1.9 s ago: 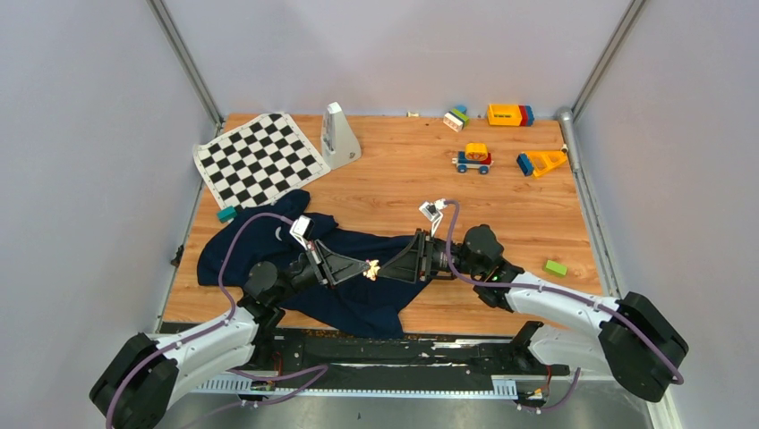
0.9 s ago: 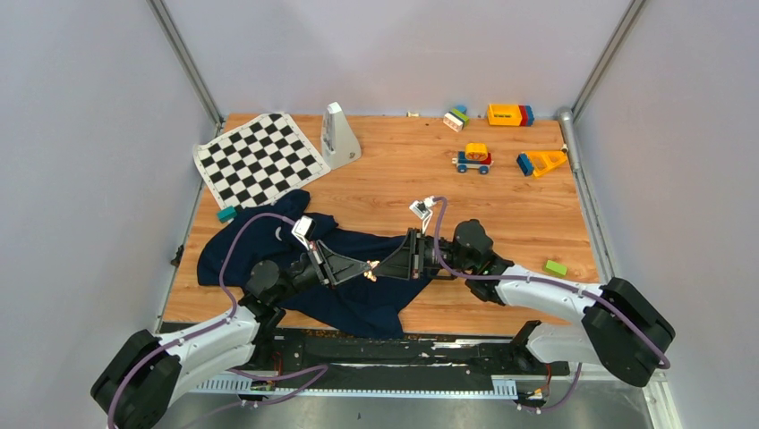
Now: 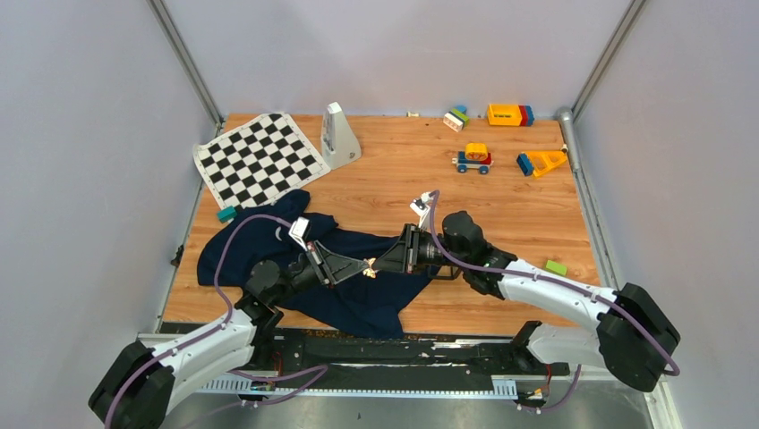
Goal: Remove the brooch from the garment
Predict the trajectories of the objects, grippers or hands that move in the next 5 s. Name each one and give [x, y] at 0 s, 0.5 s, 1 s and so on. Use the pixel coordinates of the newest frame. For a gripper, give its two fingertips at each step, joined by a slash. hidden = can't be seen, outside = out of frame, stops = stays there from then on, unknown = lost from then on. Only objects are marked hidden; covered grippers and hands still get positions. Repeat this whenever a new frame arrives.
robot's right gripper: [373, 264]/[375, 264] [378, 263]/[388, 264] [381, 272]/[390, 266] [372, 285]/[383, 275] [370, 281]/[380, 271] [371, 274]/[379, 267] stops

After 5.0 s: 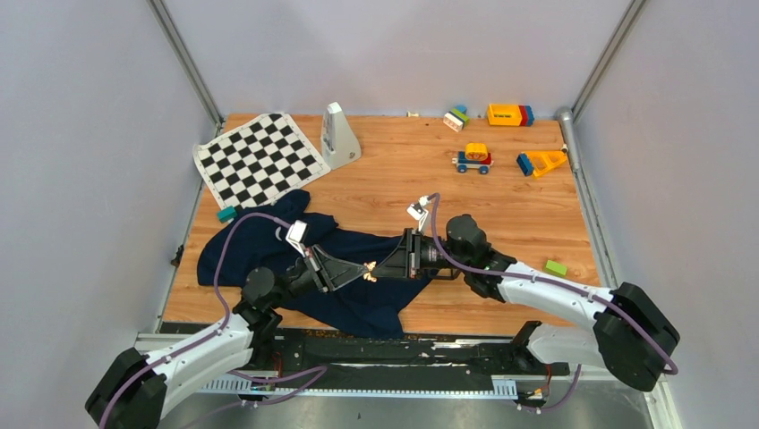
gold brooch: [370, 271] [371, 272] [371, 273] [373, 273] [374, 273] [372, 273] [373, 273] [381, 273] [384, 278] stops
robot's left gripper: [367, 266]/[367, 266] [366, 267]/[366, 267] [366, 267]/[366, 267] [369, 267]/[369, 267] [370, 268]/[370, 268] [368, 267]/[368, 267] [368, 267]/[368, 267] [372, 279]/[371, 277] [381, 279]/[380, 279] stops
robot's right gripper: [372, 271]/[373, 272] [375, 269]/[378, 270] [381, 271]/[385, 271] [382, 274]/[383, 272] [381, 271]/[383, 269] [380, 272]/[383, 270] [379, 273]/[379, 273] [389, 274]/[389, 274] [391, 280]/[391, 280] stops

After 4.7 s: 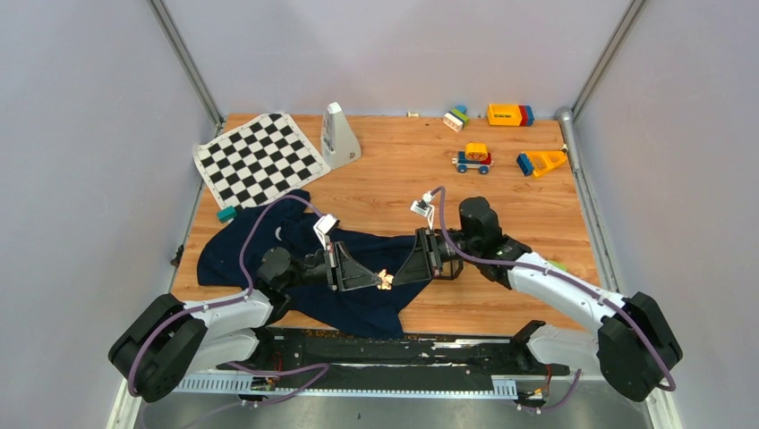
robot's right gripper: [392, 281]/[393, 280] [389, 283]/[391, 279] [383, 281]/[384, 278] [382, 281]/[384, 279] [382, 279]/[383, 277] [382, 277]/[383, 277] [381, 276]/[383, 276] [382, 275]/[385, 274] [383, 275]/[387, 274] [385, 274]/[392, 272] [396, 267]/[406, 266]

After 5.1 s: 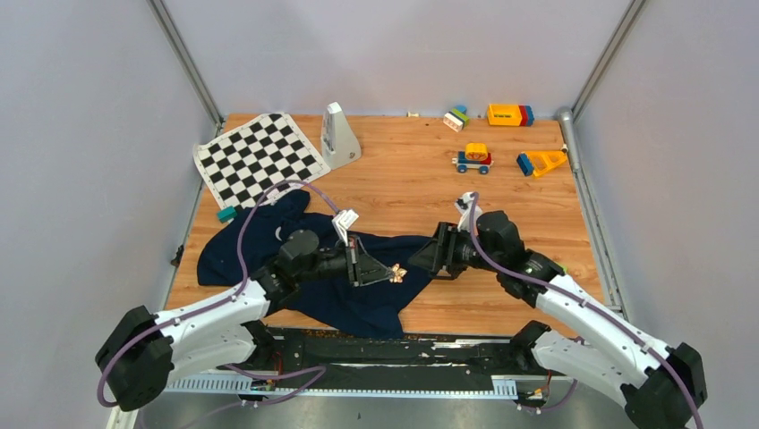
gold brooch: [397, 274] [415, 265] hidden [441, 262] [442, 261] [447, 261] [447, 262] hidden hidden hidden hidden
robot's left gripper: [393, 273]/[393, 273] [416, 263]/[416, 263] [427, 258]/[427, 258] [436, 261]/[436, 261] [439, 261]/[439, 261] [440, 262]/[440, 262] [439, 260]/[439, 260] [438, 258]/[437, 269] [439, 247]/[439, 271] [423, 257]/[423, 257] [419, 261]/[419, 261]
robot's right gripper: [410, 260]/[424, 261] [454, 255]/[470, 260] [458, 257]/[467, 260] [454, 257]/[462, 259] [456, 256]/[464, 258] [458, 260]/[460, 261] [457, 260]/[459, 261] [456, 260]/[458, 261] [448, 262]/[459, 264] [456, 255]/[461, 257] [450, 258]/[452, 258]

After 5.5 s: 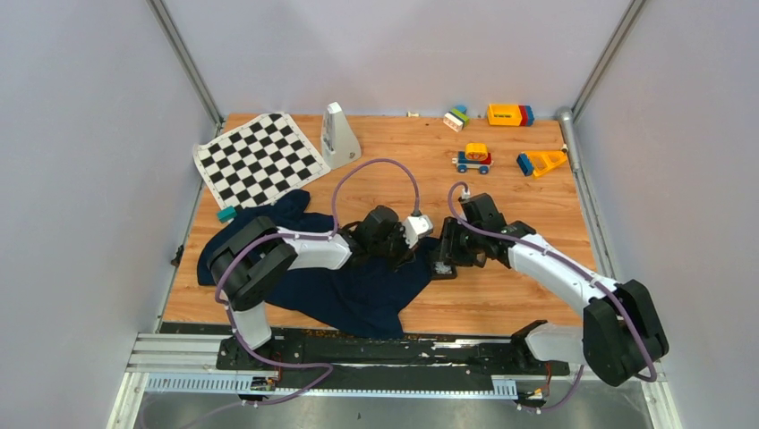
gold brooch: [442, 269] [447, 267] [451, 266] [454, 239] [455, 213] [455, 206] hidden hidden hidden hidden hidden
navy garment: [318, 268] [318, 268] [318, 268] [322, 267] [326, 265] [327, 265] [330, 265] [342, 262] [353, 256] stops
black square display box: [445, 267] [448, 266] [451, 264] [454, 239] [455, 213] [455, 206] stops
black square frame lid: [473, 254] [476, 253] [478, 253] [482, 250] [484, 249] [484, 249] [484, 249] [486, 250] stops
robot's left gripper: [414, 258]/[414, 258] [387, 235]/[387, 235] [380, 234]/[380, 234] [375, 230]/[375, 230] [374, 231]/[374, 231] [348, 210]/[356, 213] [275, 225]/[300, 217] [277, 234]/[296, 224] [293, 231]/[303, 226] [300, 231]/[306, 228] [297, 222]/[301, 220]
robot's right gripper: [431, 259]/[442, 262] [425, 263]/[433, 263] [436, 263]/[439, 263] [446, 237]/[448, 238] [439, 200]/[450, 202] [411, 206]/[432, 206] [368, 252]/[389, 241] [407, 229]/[410, 228] [385, 227]/[402, 222] [352, 222]/[368, 215] [334, 229]/[347, 222]

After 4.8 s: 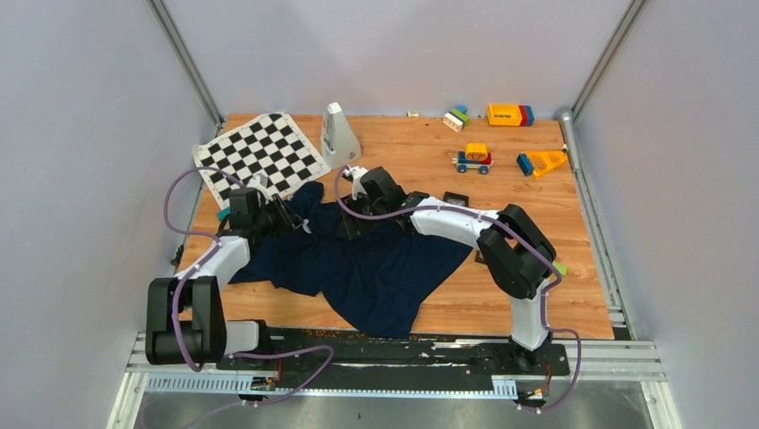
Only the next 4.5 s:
navy garment: [353, 256] [353, 256] [356, 260] [362, 267] [371, 273] stops
white round brooch: [306, 226] [306, 228] [306, 232] [315, 239] [329, 246] [334, 249] [333, 251] [331, 250] stops
robot's left gripper: [295, 224]/[301, 221] [301, 226]/[305, 224] [298, 218]/[298, 218] [314, 238]/[314, 238] [327, 238]/[327, 238] [332, 245]/[332, 245] [330, 247]/[330, 247] [330, 246]/[330, 246] stops
robot's right gripper: [339, 232]/[354, 225] [333, 229]/[343, 225] [344, 234]/[345, 233] [361, 261]/[375, 256] [348, 245]/[359, 238] [345, 253]/[347, 248] [341, 253]/[342, 252] [339, 254]/[340, 252] [334, 250]/[334, 250] [329, 251]/[330, 251]

